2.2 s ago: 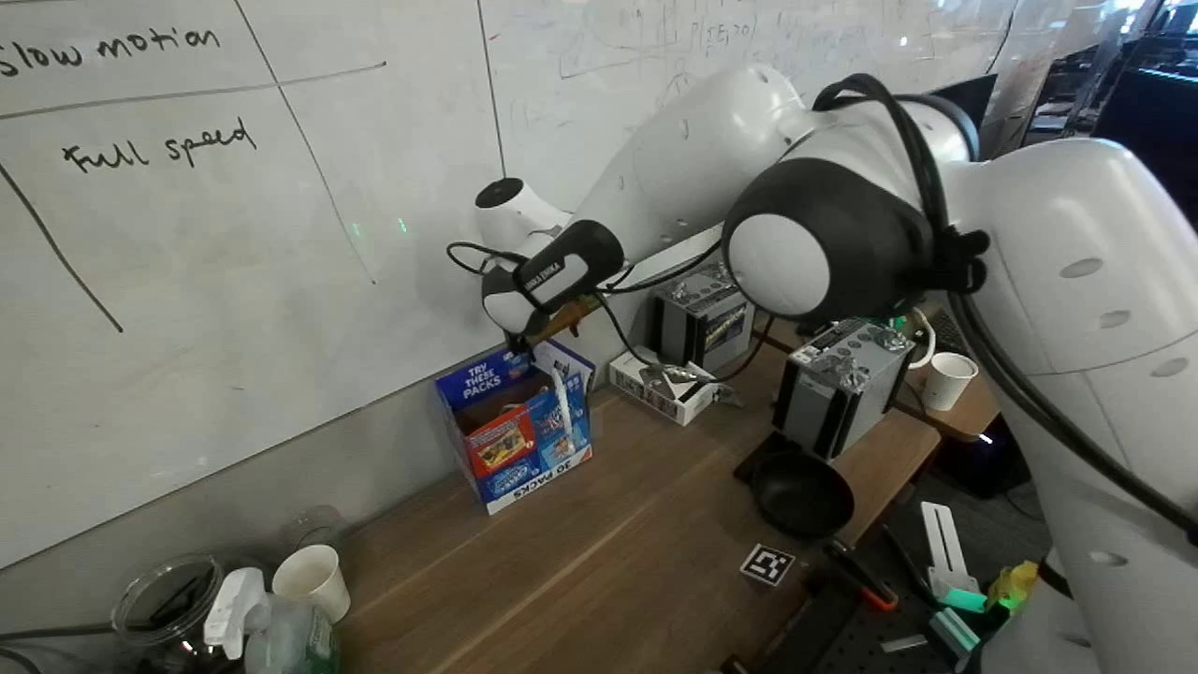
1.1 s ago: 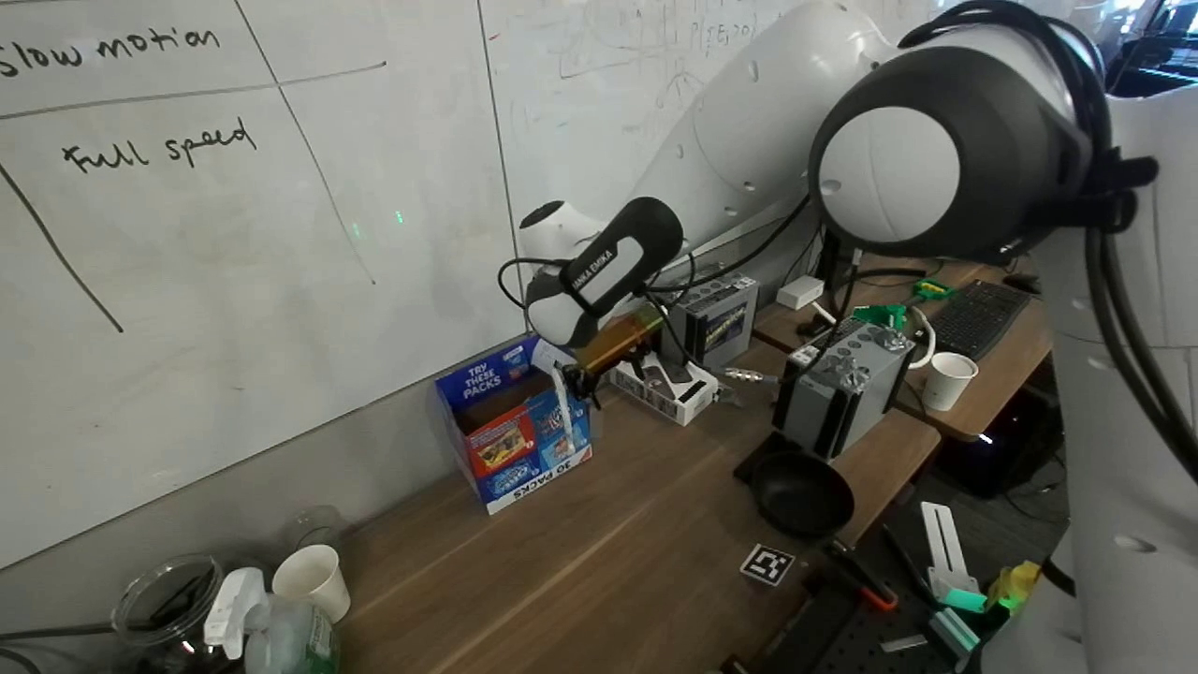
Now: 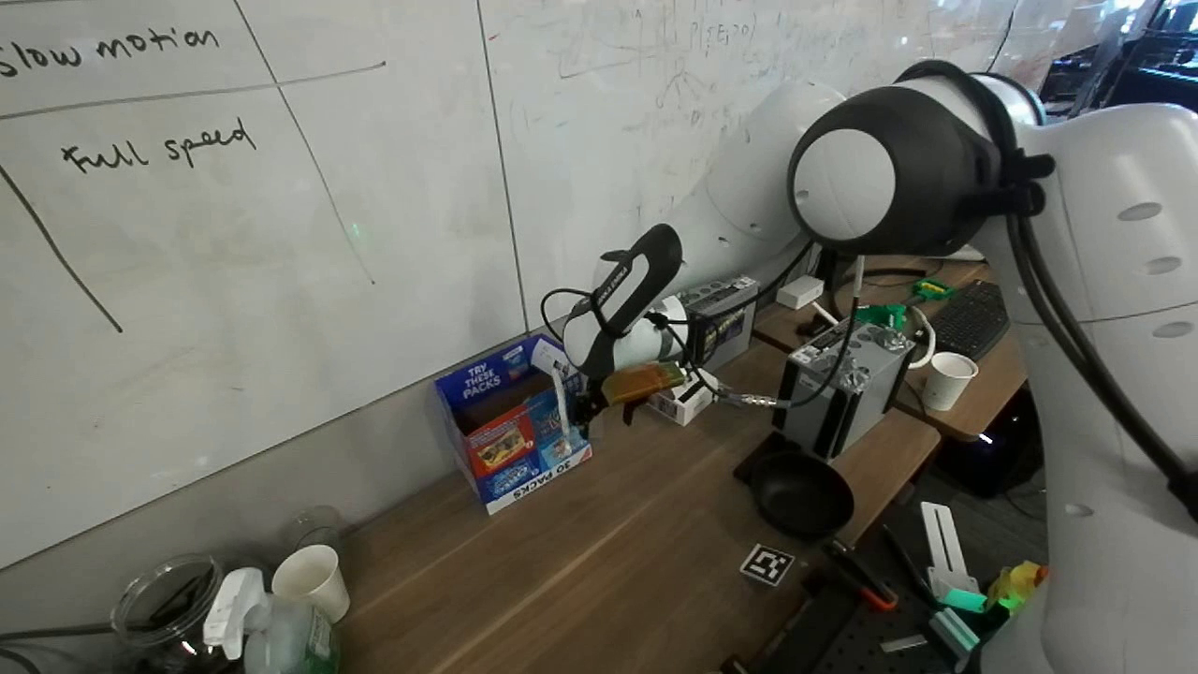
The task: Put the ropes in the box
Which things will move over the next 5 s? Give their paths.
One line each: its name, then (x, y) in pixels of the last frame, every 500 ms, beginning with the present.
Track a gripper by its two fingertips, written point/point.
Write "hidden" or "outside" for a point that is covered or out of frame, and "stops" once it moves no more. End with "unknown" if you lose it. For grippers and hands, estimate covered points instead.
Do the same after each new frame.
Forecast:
white rope: (562, 404) (554, 407) (545, 410) (520, 422) (497, 425) (500, 424) (511, 423) (501, 425) (489, 422) (505, 425) (505, 427)
gripper: (626, 422)/(586, 436) (613, 434)/(574, 444) (597, 440)/(558, 445) (574, 435)/(535, 439) (547, 426)/(507, 434) (533, 421)/(493, 432) (523, 413)/(483, 429) (512, 411)/(472, 428) (491, 408)/(448, 427) (486, 401)/(443, 419) (489, 394)/(448, 414)

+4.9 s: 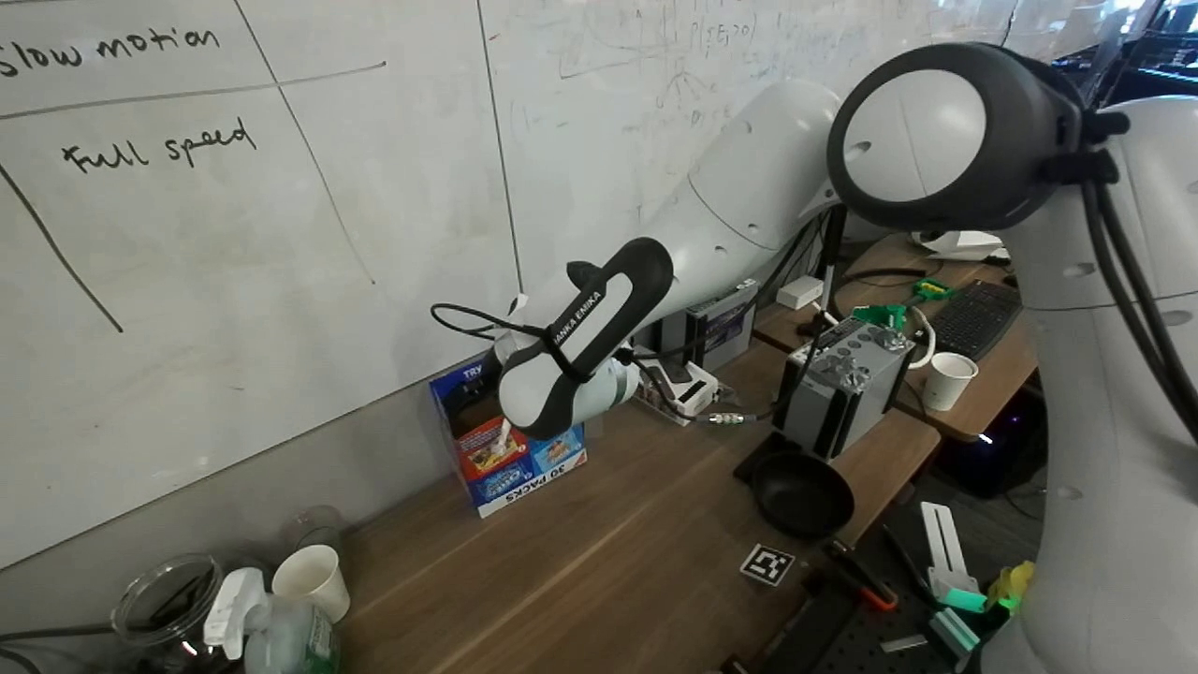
gripper: (491, 395)/(449, 414) (511, 371)/(467, 393) (577, 406)/(537, 432) (542, 434)/(501, 467) (534, 430)/(492, 460) (522, 430)/(479, 456) (500, 423)/(454, 443) (489, 419)/(441, 436) (480, 415)/(432, 431) (465, 411)/(415, 428) (463, 413)/(415, 433)

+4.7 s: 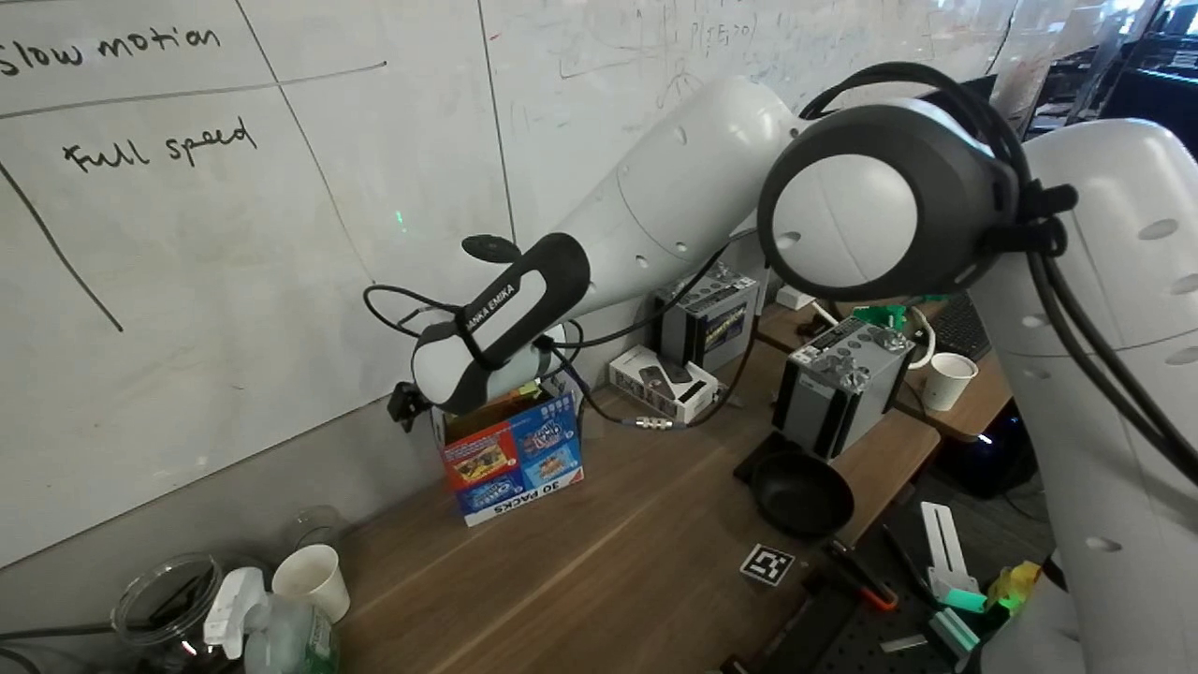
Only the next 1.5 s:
gripper: (458, 410)/(408, 427) (498, 395)/(455, 421) (610, 327)/(573, 362) (716, 316)/(683, 354)

